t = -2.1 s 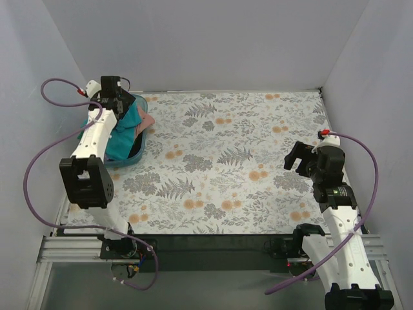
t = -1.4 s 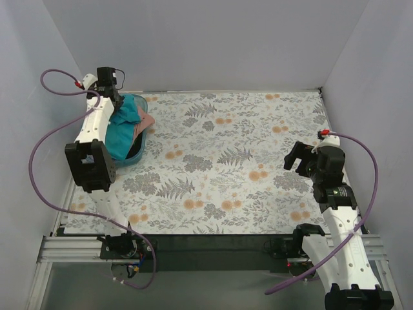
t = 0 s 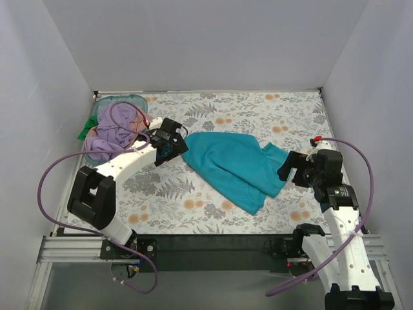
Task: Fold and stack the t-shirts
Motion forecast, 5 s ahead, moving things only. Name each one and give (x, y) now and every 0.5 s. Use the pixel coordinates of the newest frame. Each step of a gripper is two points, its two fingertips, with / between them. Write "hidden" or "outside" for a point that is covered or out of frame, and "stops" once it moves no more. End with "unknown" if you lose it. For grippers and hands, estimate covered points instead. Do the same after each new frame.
teal t-shirt: (236, 166) (236, 166) (238, 166) (237, 162) (233, 154) (230, 152) (227, 153) (225, 150) (229, 151) (251, 155) (251, 155)
robot's left gripper: (163, 160)/(182, 150) (166, 157)/(183, 147) (177, 149)/(192, 140) (186, 146)/(187, 145) (159, 116)/(160, 115) (146, 107)/(147, 107) (154, 144)/(171, 130) (147, 152)/(164, 137) (144, 158)/(161, 142) (148, 163)/(165, 147) (167, 181)/(186, 170)
robot's right gripper: (279, 170)/(299, 175) (270, 167)/(289, 173) (263, 146)/(280, 150) (272, 151)/(272, 151) (296, 117)/(296, 117) (319, 106)/(319, 106) (272, 124)/(292, 127) (225, 171)/(244, 165) (213, 181)/(232, 178) (259, 173)/(279, 176) (239, 206)/(260, 200)

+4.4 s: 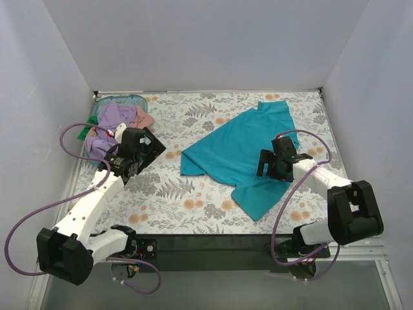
teal t-shirt: (251, 155) (251, 155) (251, 155) (251, 153) (238, 146) (242, 142) (253, 145) (229, 166) (223, 165) (226, 159) (229, 153)
robot's left gripper: (146, 162)/(163, 146) (165, 180)/(184, 167) (176, 183)/(189, 174) (186, 173)/(187, 172) (172, 148)/(173, 147) (137, 95)/(138, 94) (117, 89)/(118, 88) (157, 123)/(168, 113) (159, 133)/(175, 120) (151, 177)/(168, 162) (146, 186)/(162, 168)
robot's right gripper: (258, 174)/(278, 178) (240, 196)/(260, 192) (245, 214)/(265, 210) (255, 209)/(258, 209) (263, 165)/(263, 165) (345, 102)/(345, 102) (376, 83)/(376, 83) (291, 93)/(293, 93) (262, 125)/(283, 125) (254, 187)/(274, 188) (259, 163)/(278, 168)

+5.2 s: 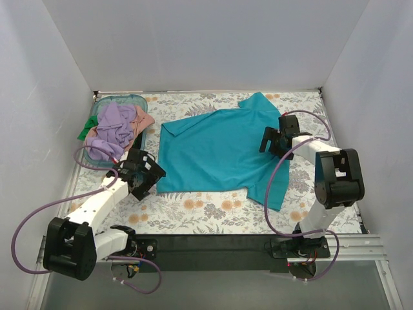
teal t-shirt: (230, 150) (230, 150) (230, 150) (230, 150) (229, 150) (230, 146) (230, 141) (239, 141) (248, 151) (237, 160) (232, 163)
robot's left gripper: (149, 193)/(164, 176) (156, 196)/(164, 188) (163, 190)/(164, 189) (159, 191)/(160, 190) (160, 190)/(161, 189) (164, 185)/(165, 184) (161, 137)/(162, 136) (124, 90)/(124, 90) (148, 93)/(149, 92) (169, 126)/(170, 125) (172, 117)/(173, 116)
robot's right gripper: (261, 151)/(279, 156) (268, 151)/(288, 156) (268, 182)/(289, 186) (257, 206)/(278, 209) (265, 207)/(282, 210) (271, 201)/(271, 201) (293, 146)/(293, 146) (374, 98)/(374, 98) (329, 88)/(329, 88) (284, 108)/(284, 108) (273, 110)/(273, 110)

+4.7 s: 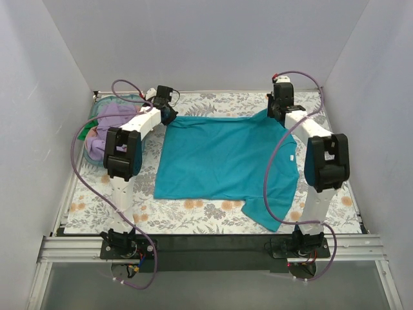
teal t-shirt: (232, 163) (232, 165) (232, 169) stops
robot's left gripper: (171, 120)/(172, 119) (171, 122)/(171, 122) (167, 134)/(168, 133) (166, 147)/(167, 146) (157, 149)/(174, 134) (147, 175)/(163, 158) (147, 174)/(162, 157) (148, 175)/(163, 158) (146, 176)/(161, 159) stops
robot's right gripper: (274, 110)/(274, 110) (276, 116)/(276, 116) (279, 143)/(279, 143) (278, 165)/(278, 165) (268, 160)/(289, 162) (252, 171)/(271, 171) (246, 163)/(264, 165) (241, 159)/(257, 162) (235, 157)/(249, 158) (243, 157)/(257, 156) (252, 163)/(253, 163)

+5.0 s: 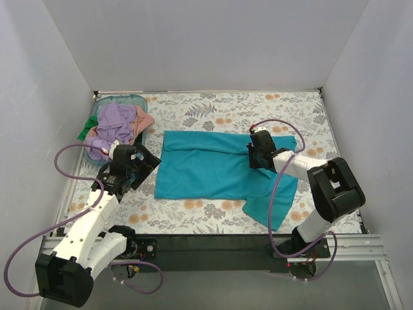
robot's left gripper: (144, 177)/(160, 160) (144, 179)/(160, 162) (145, 182)/(161, 165) (148, 180)/(163, 163) (148, 179)/(163, 162) (147, 179)/(163, 162) (151, 183)/(167, 166) (157, 199)/(169, 186) (163, 193)/(164, 192) stops
robot's right gripper: (251, 163)/(253, 163) (247, 167)/(249, 166) (252, 166)/(272, 165) (279, 147)/(293, 151) (284, 148)/(286, 149) (294, 138)/(294, 139) (286, 142)/(307, 147) (277, 182)/(298, 188) (255, 202)/(276, 204) (260, 219)/(283, 219) (266, 217)/(275, 217)

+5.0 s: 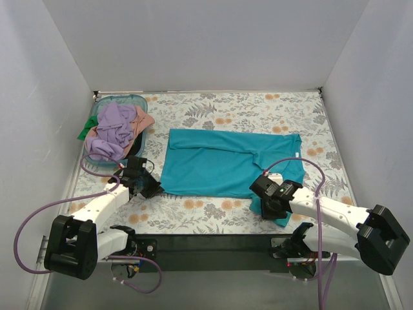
teal t-shirt: (239, 170) (236, 166) (234, 162) (233, 157) (234, 153) (234, 150) (234, 150) (230, 143) (223, 144) (216, 150) (212, 150)
robot's left gripper: (162, 190)/(163, 189) (161, 190)/(162, 189) (163, 178)/(163, 177) (167, 159)/(168, 158) (168, 143)/(168, 142) (160, 144)/(174, 128) (163, 148)/(177, 132) (174, 166)/(189, 152) (206, 209)/(225, 199) (206, 191)/(227, 181) (156, 195)/(174, 179)
robot's right gripper: (266, 217)/(275, 217) (269, 215)/(269, 215) (269, 190)/(269, 190) (277, 159)/(277, 159) (277, 146)/(277, 146) (265, 133)/(285, 131) (259, 157)/(279, 158) (256, 153)/(274, 155) (235, 117)/(250, 115) (229, 117)/(246, 113) (206, 203)/(219, 188)

